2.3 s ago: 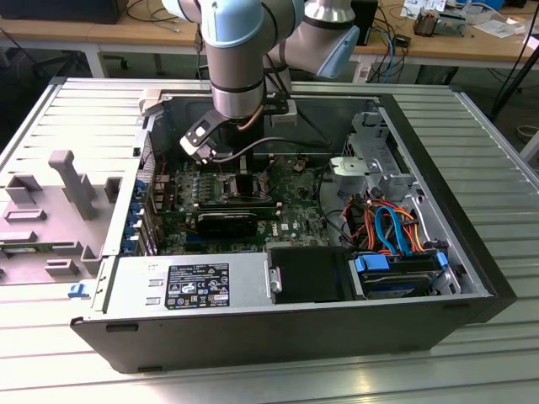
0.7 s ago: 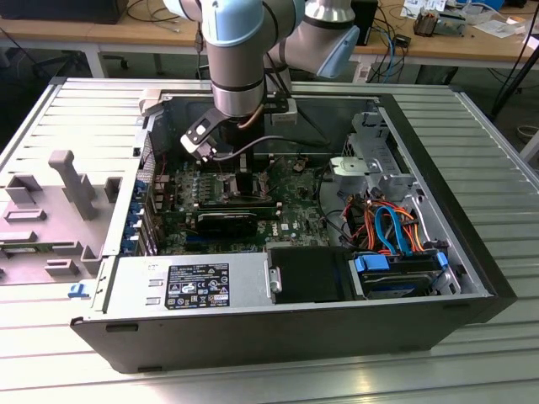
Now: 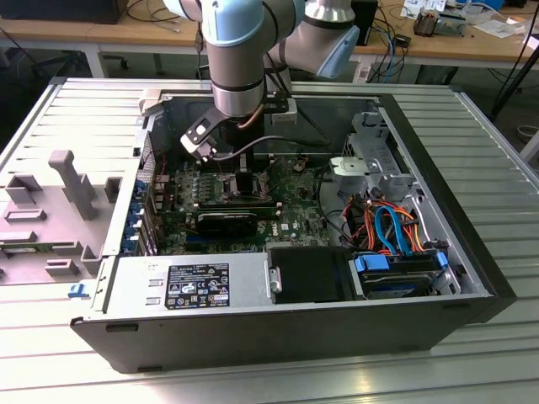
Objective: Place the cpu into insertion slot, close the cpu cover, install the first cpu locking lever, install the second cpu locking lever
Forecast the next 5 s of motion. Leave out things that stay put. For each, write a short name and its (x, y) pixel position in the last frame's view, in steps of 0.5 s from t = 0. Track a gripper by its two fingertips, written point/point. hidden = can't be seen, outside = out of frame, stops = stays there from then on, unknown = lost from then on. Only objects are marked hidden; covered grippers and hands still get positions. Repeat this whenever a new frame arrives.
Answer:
gripper: (247, 196)/(247, 177) (248, 194)/(247, 175) (248, 195)/(247, 176) (248, 191)/(247, 179) (247, 184)/(247, 182) (247, 185)/(247, 184) (247, 187)/(247, 187) (247, 188)/(247, 188) (247, 182)/(247, 182) stops

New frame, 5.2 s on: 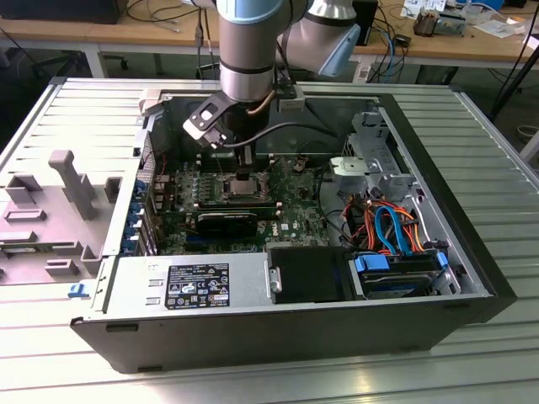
gripper: (244, 178)/(244, 178) (244, 174)/(244, 174) (244, 172)/(244, 172) (244, 168)/(244, 168) (244, 165)/(244, 165) (244, 162)/(244, 161) (244, 157)/(244, 157) (244, 157)/(244, 157) (244, 157)/(244, 157) (248, 157)/(248, 157) (262, 157)/(262, 157)

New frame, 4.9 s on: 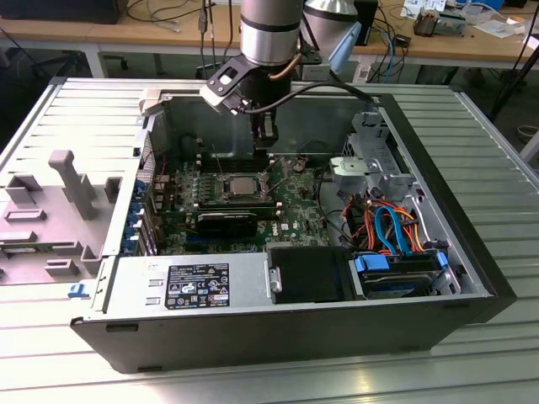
thin metal locking lever: (276, 185) (276, 185) (276, 185) (276, 185) (275, 185) (275, 185) (274, 184) (273, 184) (270, 183) (268, 182) (265, 182)
gripper: (258, 157)/(258, 157) (274, 157)/(274, 157) (288, 158)/(288, 157) (296, 160)/(296, 160) (299, 164)/(299, 164) (299, 167)/(299, 167) (294, 167)/(294, 167) (286, 167)/(286, 167) (278, 167)/(278, 167) (271, 167)/(271, 167) (271, 167)/(271, 167)

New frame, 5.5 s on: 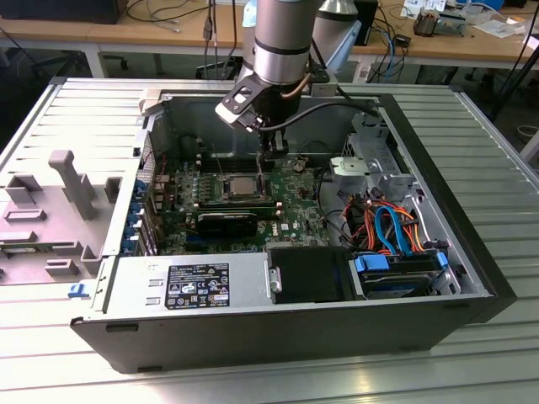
metal CPU cover frame: (259, 173) (248, 182) (243, 185) stops
thin metal locking lever: (263, 181) (262, 181) (260, 181) (257, 182) (254, 183) (251, 185) (249, 187) (247, 189) stops
gripper: (268, 168)/(267, 167) (265, 168)/(265, 168) (261, 169)/(261, 168) (255, 172)/(255, 172) (247, 176)/(247, 176) (241, 179)/(241, 178) (238, 181)/(238, 181) (236, 184)/(236, 184) stops

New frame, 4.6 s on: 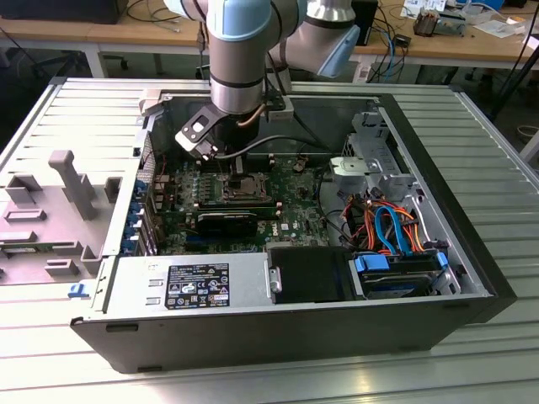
gripper: (235, 187)/(235, 187) (236, 184)/(236, 184) (242, 184)/(242, 184) (247, 181)/(247, 181) (247, 175)/(247, 175) (247, 170)/(247, 170) stops

